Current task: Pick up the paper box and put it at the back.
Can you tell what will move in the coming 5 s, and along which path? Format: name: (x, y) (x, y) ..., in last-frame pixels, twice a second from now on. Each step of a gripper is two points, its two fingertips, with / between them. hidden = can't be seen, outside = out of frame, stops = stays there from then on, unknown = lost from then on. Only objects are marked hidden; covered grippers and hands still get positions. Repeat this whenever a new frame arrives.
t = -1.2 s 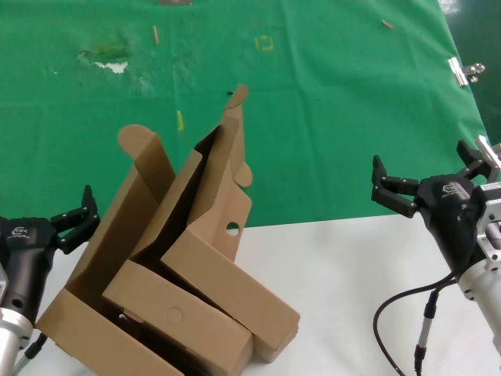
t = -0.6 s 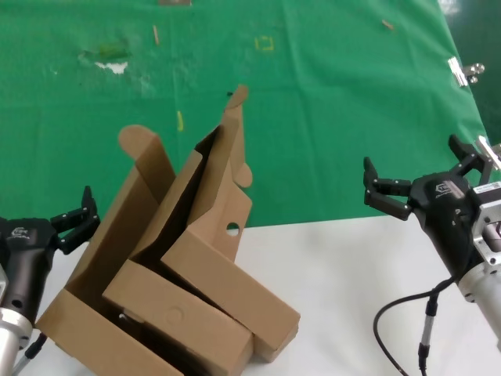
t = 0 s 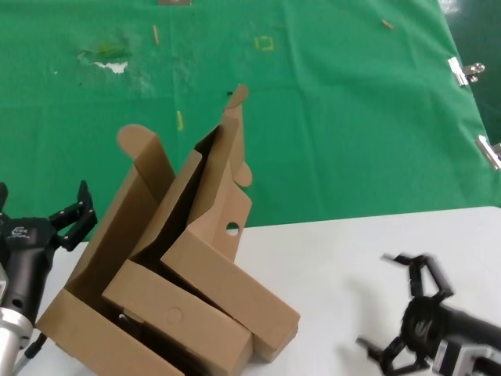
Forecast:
brown cardboard box with round holes: (231, 241) (231, 241) (231, 241) (231, 240) (311, 187) (440, 106) (413, 98) (388, 102) (373, 113) (361, 125) (358, 123)
robot's left gripper: outside/(81, 188) (16, 184)/(69, 183) (34, 180)/(54, 180) (41, 179)/(48, 179) stops
robot's right gripper: (360, 336)/(385, 258) outside/(321, 295) outside/(300, 313) (284, 367)/(289, 329) (306, 310)/(309, 300) (409, 214)/(411, 210) (417, 199)/(418, 195) (373, 200)/(373, 197) (366, 210)/(366, 207) (374, 203)/(374, 199) (374, 200)/(374, 196)

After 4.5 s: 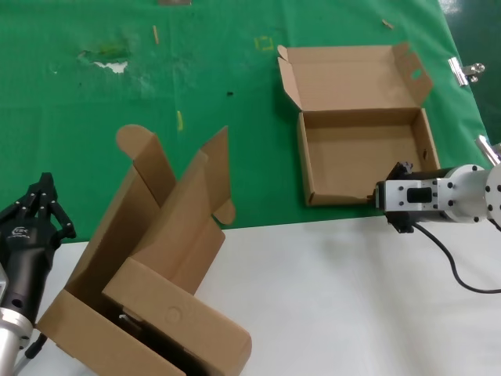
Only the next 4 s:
brown cardboard box with round holes: (361, 125) (358, 123) (356, 127) (354, 134) stops
robot's left gripper: (42, 179)/(47, 179) (42, 179)/(47, 179) (42, 179)/(47, 179) (42, 179)/(47, 179) (41, 179)/(47, 179) (38, 180)/(50, 179) (23, 182)/(63, 181) (8, 187)/(75, 185) outside/(83, 190)
robot's right gripper: (374, 203)/(374, 199) (374, 200)/(374, 196) (369, 208)/(369, 201) (375, 206)/(375, 182) (408, 157)/(431, 98) (373, 162)/(412, 89) (351, 156)/(410, 85) (348, 147)/(420, 91) (361, 148)/(441, 114)

